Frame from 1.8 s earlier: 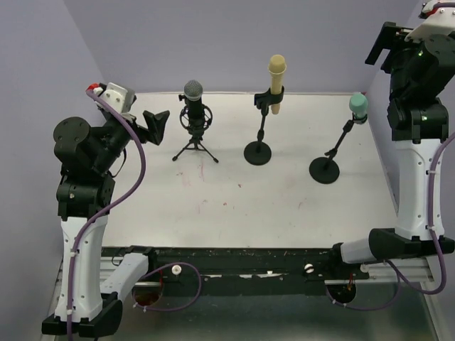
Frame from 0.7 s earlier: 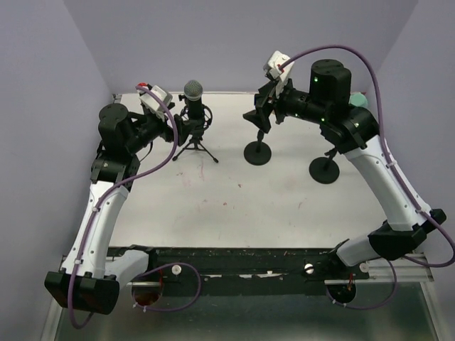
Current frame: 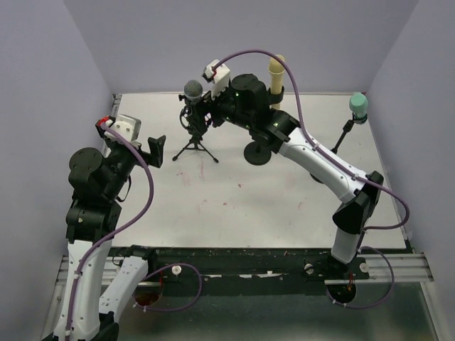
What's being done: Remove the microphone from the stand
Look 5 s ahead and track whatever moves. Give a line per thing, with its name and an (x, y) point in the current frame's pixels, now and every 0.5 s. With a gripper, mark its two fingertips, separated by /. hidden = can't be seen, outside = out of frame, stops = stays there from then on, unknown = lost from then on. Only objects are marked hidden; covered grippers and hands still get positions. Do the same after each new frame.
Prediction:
black microphone with silver mesh head: (195, 107) (197, 106) (215, 105) (228, 107) (237, 109) (243, 109) (243, 109) (243, 108) (243, 108) (247, 101) (255, 82)
black tripod stand with shock mount: (196, 134) (196, 133) (208, 138) (219, 141) (226, 141) stops
robot's left gripper: (133, 124)/(164, 134) (127, 127)/(158, 136) (133, 123)/(162, 136) (166, 131)/(187, 152) (189, 117)/(204, 138) (217, 99)/(228, 125) (231, 107)/(238, 130) (232, 112)/(238, 134) (233, 112)/(239, 132) stops
robot's right gripper: (188, 116)/(209, 99) (189, 102)/(199, 96) (195, 114)/(201, 104) (217, 112)/(220, 99) (221, 116)/(229, 98) (229, 113)/(240, 96) (230, 110)/(240, 96) (230, 117)/(242, 101) (233, 114)/(240, 105) (234, 112)/(241, 103) (241, 72)/(251, 62)

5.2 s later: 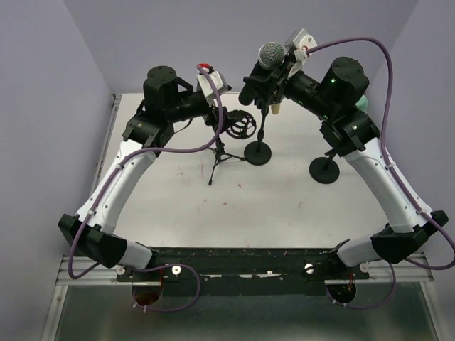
black microphone with silver mesh head: (259, 72) (249, 94) (248, 92) (248, 89) (245, 88) (205, 95) (144, 136) (133, 198) stops
robot's left gripper: (232, 89)/(243, 116) (237, 96)/(245, 120) (243, 111)/(246, 122) (238, 108)/(245, 125) (247, 100)/(251, 110) (209, 82)/(220, 91) (134, 164)/(145, 168) (127, 201)/(138, 204) (130, 204)/(141, 207) (128, 202)/(143, 206) (126, 199)/(145, 203)
robot's right gripper: (245, 77)/(254, 66) (235, 105)/(239, 91) (234, 101)/(242, 85) (236, 95)/(242, 84) (234, 96)/(241, 84) (249, 127)/(264, 103) (249, 138)/(265, 120) stops

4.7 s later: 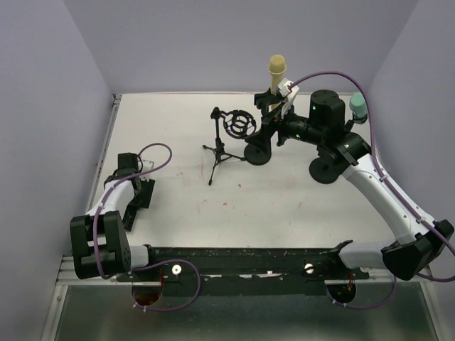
black tripod stand with shock mount: (227, 141) (227, 141) (227, 141) (227, 141) (227, 141) (231, 150) (235, 159) (234, 163) stops
robot's left gripper: (128, 202)/(144, 206) (126, 196)/(146, 200) (153, 155)/(170, 165) (201, 115)/(212, 129) (215, 121)/(220, 129) (223, 124)/(223, 124) (229, 139)/(229, 139) (219, 141)/(225, 153) (205, 162)/(215, 170) (205, 156)/(216, 163) (207, 149)/(217, 157)
robot's right gripper: (246, 138)/(261, 119) (246, 140)/(261, 121) (247, 135)/(261, 115) (249, 130)/(263, 108) (253, 136)/(266, 113) (248, 136)/(261, 114) (242, 131)/(254, 109) (231, 135)/(240, 115) (214, 143)/(222, 123) (212, 126)/(222, 119) (206, 111)/(227, 96)

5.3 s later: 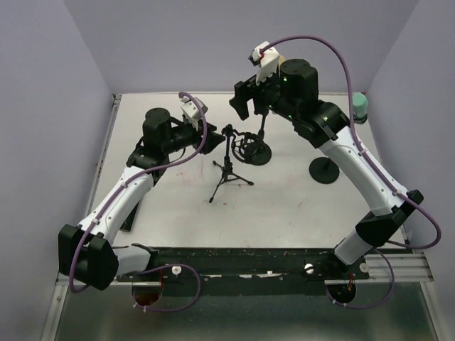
black tripod stand with shock mount: (234, 161) (232, 162) (230, 164) (230, 167) (229, 170) (227, 169) (225, 168) (224, 168) (219, 165) (211, 167) (206, 176)
robot's left gripper: (217, 128)/(225, 137) (226, 136)/(229, 140) (232, 135)/(233, 140) (221, 133)/(227, 152) (205, 144)/(217, 161) (210, 124)/(222, 142) (202, 121)/(216, 140) (180, 145)/(196, 162) (177, 160)/(193, 175) (176, 163)/(193, 176) (167, 176)/(184, 191)
robot's right gripper: (230, 101)/(252, 86) (236, 122)/(252, 102) (235, 141)/(246, 119) (239, 138)/(251, 117) (242, 143)/(252, 123) (243, 163)/(247, 141) (231, 163)/(236, 143) (223, 157)/(226, 143) (222, 150)/(222, 150) (215, 147)/(215, 147) (208, 166)/(221, 150)

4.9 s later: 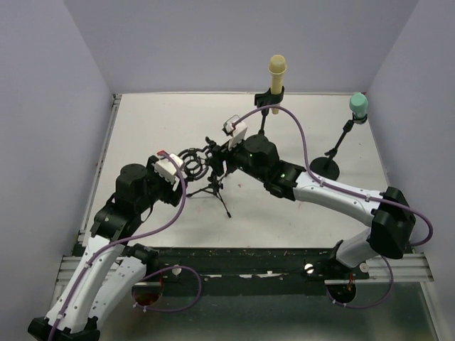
black tripod stand with shock mount: (206, 175) (204, 178) (204, 178) (203, 183) (208, 171) (212, 164) (213, 161) (213, 160) (213, 159) (216, 153) (215, 154)
robot's left gripper: (169, 170)/(187, 184) (166, 185)/(181, 202) (159, 186)/(174, 204) (154, 182)/(168, 200) (173, 178)/(184, 196) (199, 166)/(205, 181) (209, 162)/(215, 177) (213, 161)/(218, 170) (216, 164)/(218, 168) (220, 160)/(220, 164) (216, 160)/(217, 164)
robot's right gripper: (207, 158)/(221, 147) (227, 168)/(230, 150) (217, 172)/(215, 157) (206, 168)/(206, 168) (211, 154)/(211, 154) (214, 146)/(214, 146) (215, 144)/(215, 144) (216, 144)/(216, 144) (217, 142)/(217, 142) (220, 139)/(220, 139) (220, 139)/(220, 139)

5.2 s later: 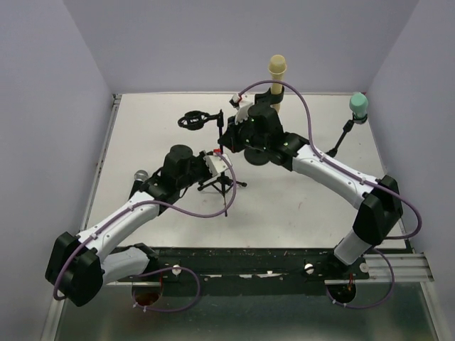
black tripod stand with shock mount: (215, 155) (217, 147) (222, 148) (220, 148) (216, 146) (215, 146) (215, 146) (214, 145) (219, 141) stops
robot's left gripper: (215, 161)/(217, 164) (212, 150)/(215, 152) (223, 156)/(224, 155) (217, 166)/(220, 156) (182, 158)/(193, 157) (207, 151)/(212, 164) (215, 145)/(218, 155) (215, 149)/(216, 153) (216, 143)/(218, 145) (221, 154)/(223, 151) (201, 159)/(210, 162)
robot's right gripper: (222, 139)/(222, 139) (229, 133)/(229, 133) (233, 135)/(233, 135) (228, 136)/(228, 136) (222, 131)/(222, 131) (220, 131)/(220, 131) (220, 131)/(220, 131) (220, 131)/(220, 131) (223, 127)/(223, 127) (227, 134)/(227, 134) (227, 133)/(227, 133)

